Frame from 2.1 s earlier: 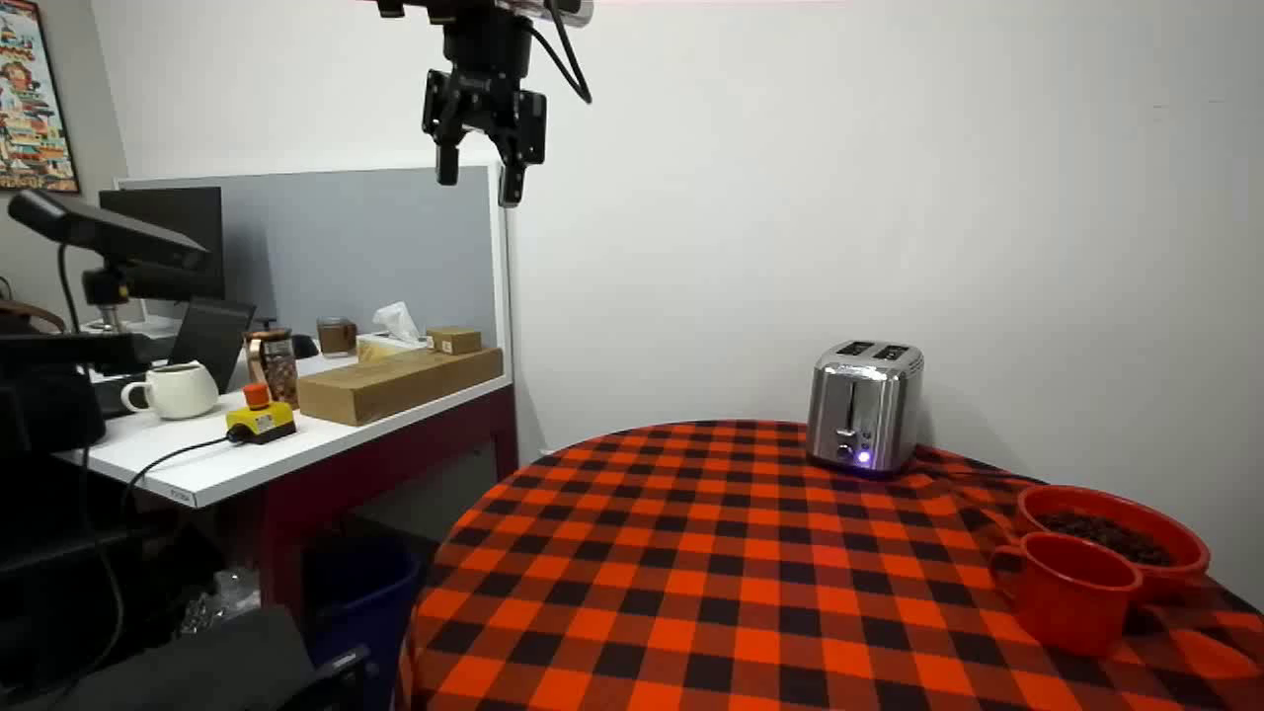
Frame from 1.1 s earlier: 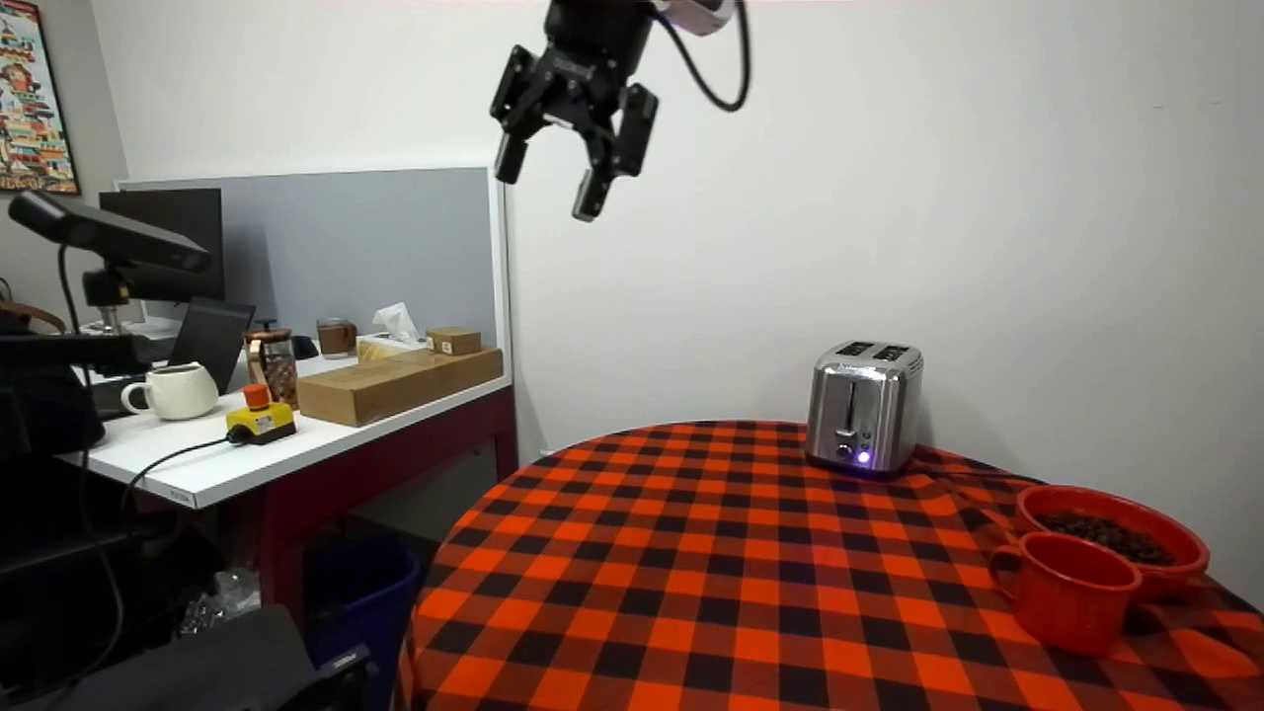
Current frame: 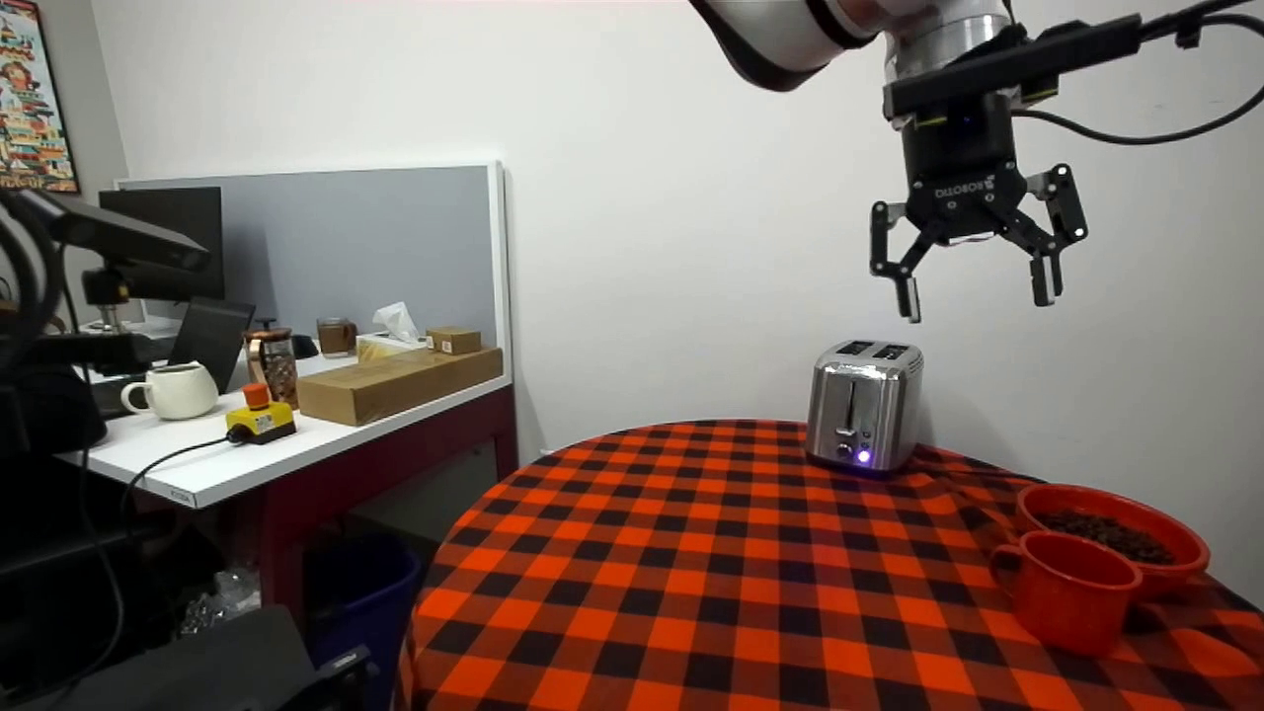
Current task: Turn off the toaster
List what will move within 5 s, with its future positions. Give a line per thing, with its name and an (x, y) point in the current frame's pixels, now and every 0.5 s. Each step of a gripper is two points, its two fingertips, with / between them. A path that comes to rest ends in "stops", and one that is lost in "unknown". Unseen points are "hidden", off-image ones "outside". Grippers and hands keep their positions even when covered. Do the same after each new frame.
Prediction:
gripper: (1043, 310)/(921, 327) (1086, 357)/(979, 375) (1024, 374)/(936, 383) (1027, 377)/(939, 386) (1023, 403)/(936, 411) (1009, 426)/(930, 437) (1004, 447)/(927, 457) (979, 456)/(906, 460) (961, 466)/(890, 467) (941, 466)/(873, 465) (933, 466)/(867, 465)

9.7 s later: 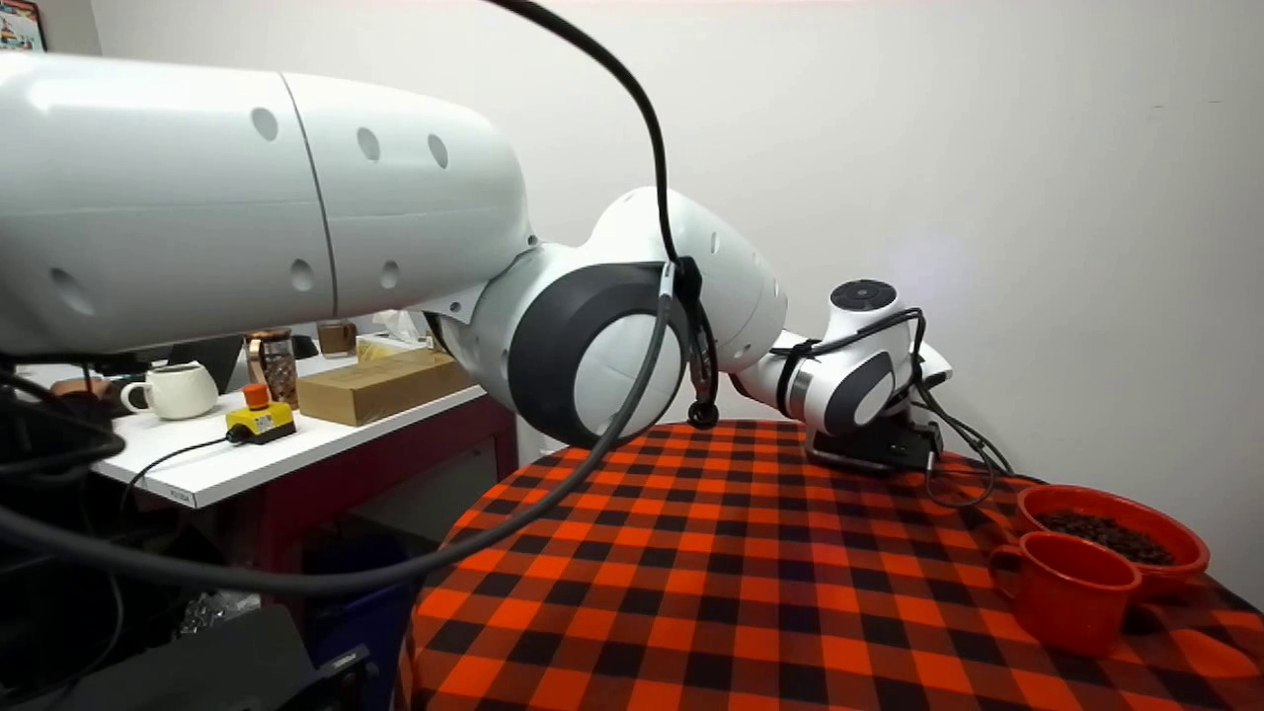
gripper: (918, 468)/(859, 456) (924, 471)/(865, 457) (923, 480)/(863, 465) (925, 481)/(864, 466) (925, 471)/(865, 458) (922, 474)/(863, 460) (921, 476)/(861, 463) (928, 472)/(868, 462) (912, 479)/(852, 466) (860, 435)/(805, 426) (823, 390)/(771, 386)

